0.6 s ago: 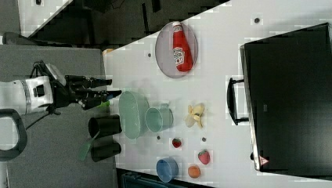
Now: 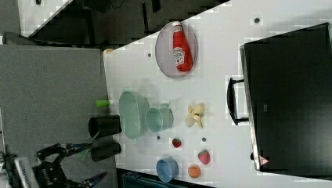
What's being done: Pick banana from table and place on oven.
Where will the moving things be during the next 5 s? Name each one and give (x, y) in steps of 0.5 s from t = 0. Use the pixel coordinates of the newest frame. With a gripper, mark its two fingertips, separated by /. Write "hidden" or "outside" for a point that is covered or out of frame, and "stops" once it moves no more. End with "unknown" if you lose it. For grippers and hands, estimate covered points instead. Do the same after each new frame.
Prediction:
peeled toy banana: (195, 115) (195, 115) (195, 115) (195, 115) (195, 114) (193, 112) (183, 104) (149, 105) (114, 106) (168, 106) (222, 105)
black robot gripper: (91, 145)/(107, 173) (125, 123)/(138, 146) (152, 109)/(164, 128) (172, 103)/(184, 119) (182, 110)/(192, 121) (188, 113)/(196, 120) (180, 107)/(187, 111) (144, 107)/(151, 114) (106, 109)/(112, 117) (161, 109)/(168, 119) (215, 110)/(224, 121)

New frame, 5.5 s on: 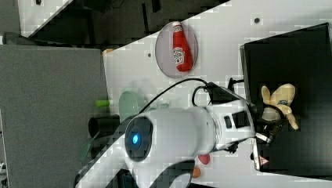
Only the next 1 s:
black robot gripper: (271, 111)/(282, 123) (242, 105)/(262, 119) (214, 100)/(245, 115)

